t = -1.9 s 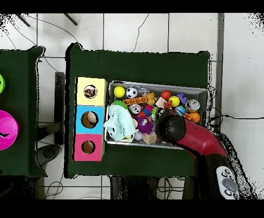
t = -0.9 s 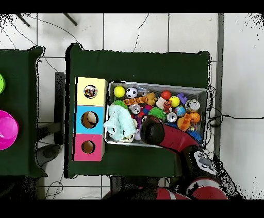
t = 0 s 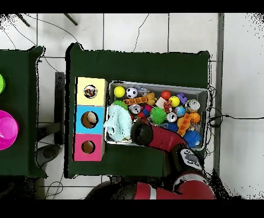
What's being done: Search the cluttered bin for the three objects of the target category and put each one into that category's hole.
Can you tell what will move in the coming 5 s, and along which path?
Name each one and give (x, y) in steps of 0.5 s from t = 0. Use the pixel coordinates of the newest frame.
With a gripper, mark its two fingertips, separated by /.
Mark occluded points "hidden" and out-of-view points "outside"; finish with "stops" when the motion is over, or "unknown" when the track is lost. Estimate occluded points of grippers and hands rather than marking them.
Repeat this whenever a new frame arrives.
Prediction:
purple spiky ball: hidden hidden hidden hidden hidden hidden hidden (121, 135) (113, 133) (110, 132) (111, 131)
pink plastic bowl: (1, 130) (1, 130) (1, 130) (1, 130) (3, 134) (4, 137) stops
gripper: (140, 120)/(147, 121) (140, 120)/(148, 121) (143, 121)/(151, 122) (145, 120)/(153, 122) (147, 118)/(154, 120) (150, 118)/(150, 118) (149, 118)/(149, 118) (139, 122)/(139, 122) (126, 122)/(126, 122) stops

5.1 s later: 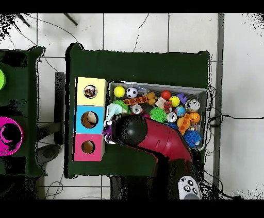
purple spiky ball: (111, 131) (113, 127) (112, 118) stops
gripper: (126, 120)/(126, 120) (128, 118)/(132, 119) (128, 115)/(137, 116) (129, 114)/(138, 116) (147, 102)/(155, 104) (160, 99)/(167, 101) (154, 96)/(161, 98) (144, 90)/(152, 92) (139, 91)/(147, 92) (133, 101)/(141, 101) (133, 107)/(140, 107)

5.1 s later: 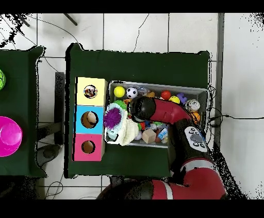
gripper: (133, 107)/(141, 108) (136, 108)/(144, 108) (139, 107)/(147, 107) (142, 110)/(150, 110) (145, 115)/(152, 114) (145, 114)/(153, 114) (147, 110)/(154, 109) (150, 108)/(150, 108) (149, 108)/(149, 108) (139, 105)/(139, 105) (119, 87)/(119, 87)

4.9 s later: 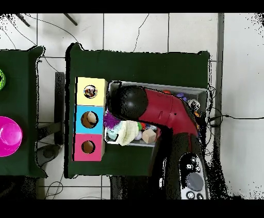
polka-dot wrapper: hidden (107, 60) (100, 64) (90, 75) (89, 85) (90, 89) (91, 90) hidden hidden hidden hidden
gripper: (135, 102)/(135, 102) (114, 79)/(114, 79) (106, 66)/(106, 66) (96, 77)/(96, 77) (86, 90)/(86, 90) (87, 96)/(87, 96) (91, 96)/(91, 96) (95, 93)/(95, 93) (95, 91)/(95, 91) (91, 89)/(97, 91) (94, 90)/(96, 90)

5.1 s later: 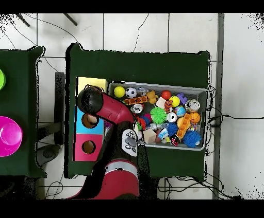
long orange toy brick: (184, 125) (184, 125) (184, 125) (184, 125) (184, 125) (184, 125) hidden (184, 125) (183, 125) (182, 122) (182, 118)
gripper: (97, 90)/(97, 90) (97, 91)/(97, 91) (98, 89)/(98, 90) (99, 86)/(107, 90) (101, 87)/(109, 91) (120, 109)/(128, 112) (158, 125)/(166, 129) (194, 125)/(202, 129) (189, 134)/(196, 137) (180, 132)/(187, 134) (180, 129)/(187, 131)

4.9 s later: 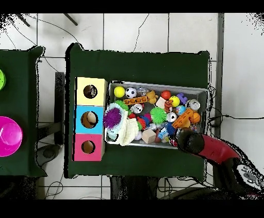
gripper: (180, 130)/(187, 132) (179, 129)/(187, 130) (178, 130)/(185, 132) (177, 134)/(185, 136) (176, 132)/(183, 133) (177, 130)/(184, 132) (181, 127)/(189, 128) (186, 122)/(194, 123) (189, 122)/(197, 123) (190, 121)/(198, 122) (191, 120)/(199, 120)

